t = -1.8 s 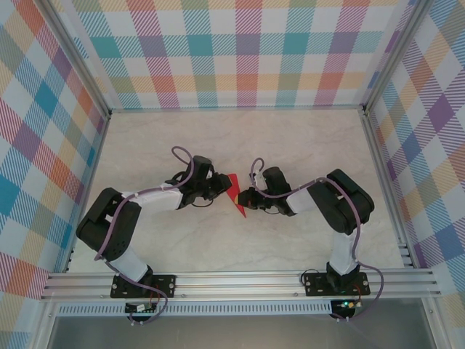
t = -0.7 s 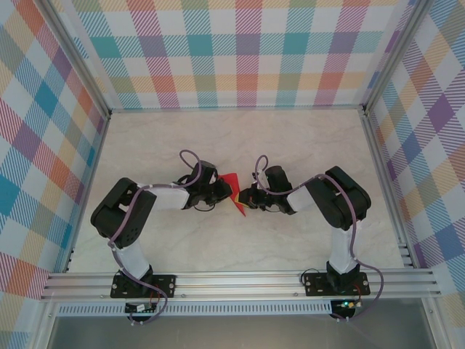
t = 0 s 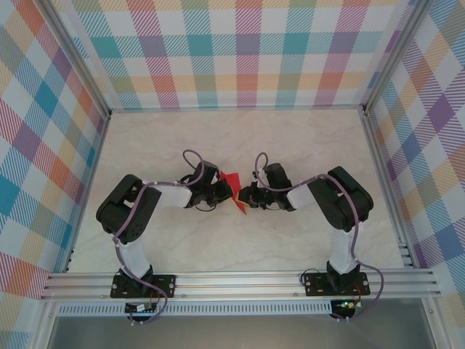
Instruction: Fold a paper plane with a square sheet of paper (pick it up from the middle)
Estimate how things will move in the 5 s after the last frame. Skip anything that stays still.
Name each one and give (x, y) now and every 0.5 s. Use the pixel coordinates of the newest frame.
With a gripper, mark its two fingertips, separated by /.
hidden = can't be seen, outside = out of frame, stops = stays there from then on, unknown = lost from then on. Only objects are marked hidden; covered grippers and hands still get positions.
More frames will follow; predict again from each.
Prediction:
robot's right gripper: (236, 198)/(238, 199) (239, 198)/(242, 200) (239, 201)/(242, 203) (242, 204)/(243, 204) (243, 204)/(243, 204) (243, 204)/(243, 204) (241, 202)/(244, 203) (243, 206)/(244, 207) (244, 209)/(244, 210) (241, 205)/(243, 206) (241, 210)/(243, 211)

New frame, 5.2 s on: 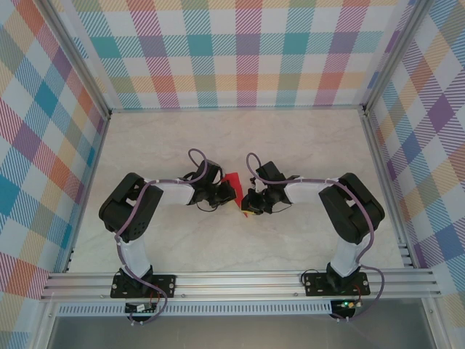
robot's left gripper: (235, 198)/(236, 198) (235, 198)/(236, 198) (235, 198)/(236, 198) (235, 198)/(236, 198) (235, 198)/(236, 198) (235, 198)/(236, 198) (235, 197)/(236, 196) (232, 190)/(234, 190) (231, 184)/(234, 183) (230, 179)/(233, 178) (219, 167)/(222, 166)
robot's right gripper: (241, 210)/(243, 211) (241, 212)/(243, 212) (242, 215)/(244, 215) (244, 215)/(246, 215) (249, 217)/(251, 218) (240, 208)/(242, 209) stops

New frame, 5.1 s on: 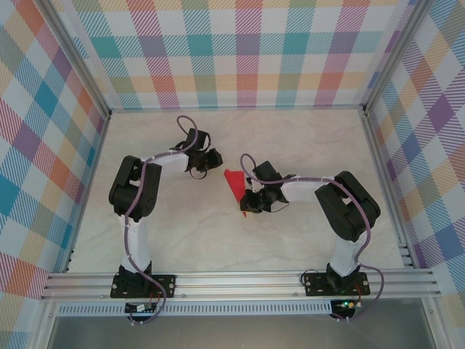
robot's left gripper: (217, 163)/(220, 162) (225, 169)/(228, 168) (239, 184)/(241, 183) (237, 183)/(240, 182) (232, 176)/(235, 175) (223, 168)/(225, 167) (208, 158)/(216, 156) (210, 170)/(226, 167) (229, 184)/(245, 184) (229, 187)/(239, 188) (230, 189)/(231, 189)
robot's right gripper: (242, 211)/(243, 211) (242, 211)/(243, 211) (242, 211)/(243, 211) (242, 211)/(243, 211) (242, 211)/(243, 211) (242, 211)/(243, 211) (239, 200)/(250, 202) (260, 183)/(281, 189) (273, 189)/(296, 198) (277, 190)/(300, 199) (277, 190)/(300, 201)

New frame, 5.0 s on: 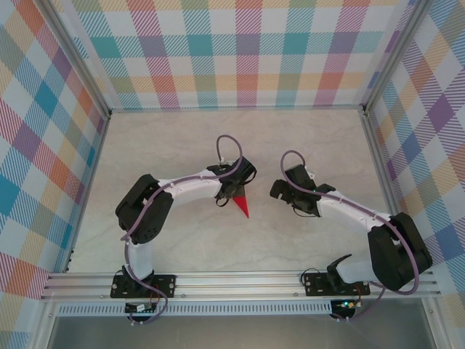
red folded paper plane: (237, 190) (246, 176) (254, 182) (251, 191) (250, 194) (250, 195) (250, 196) (252, 196) (254, 196) (248, 187) (238, 171)
robot's left gripper: (231, 189)/(231, 189) (235, 171)/(235, 171) (245, 176)/(245, 176) (242, 188)/(242, 188) (241, 189)/(241, 189) (242, 191)/(242, 191) (242, 191)/(242, 191) (232, 189)/(236, 187) (216, 187)/(222, 183) (212, 189)/(219, 185) (186, 190)/(204, 182)
robot's right gripper: (277, 190)/(300, 201) (277, 187)/(300, 197) (279, 184)/(300, 193) (265, 194)/(274, 197) (249, 195)/(257, 197) (247, 200)/(258, 202) (245, 201)/(255, 203) (256, 203)/(257, 203) (254, 203)/(258, 203) (255, 204)/(257, 204) (241, 175)/(242, 175)

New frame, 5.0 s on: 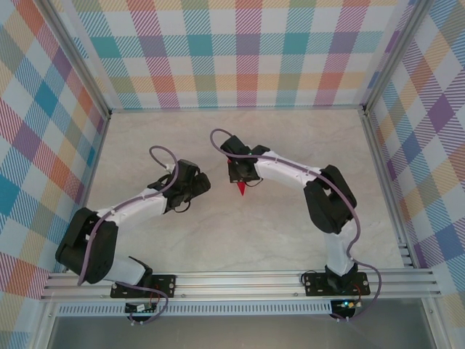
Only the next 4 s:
red folded paper plane: (238, 171) (232, 158) (230, 155) stops
robot's left gripper: (185, 191)/(203, 182) (166, 195)/(190, 186) (166, 196)/(190, 187) (161, 193)/(186, 184) (143, 178)/(169, 168) (139, 184)/(165, 178) (146, 174)/(171, 172) (151, 178)/(174, 176) (149, 172)/(173, 171)
robot's right gripper: (241, 175)/(242, 175) (233, 163)/(234, 163) (231, 163)/(235, 162) (229, 150)/(245, 150) (288, 152)/(316, 156) (326, 182)/(352, 190) (315, 173)/(341, 176) (309, 171)/(334, 172) (307, 168)/(331, 168)

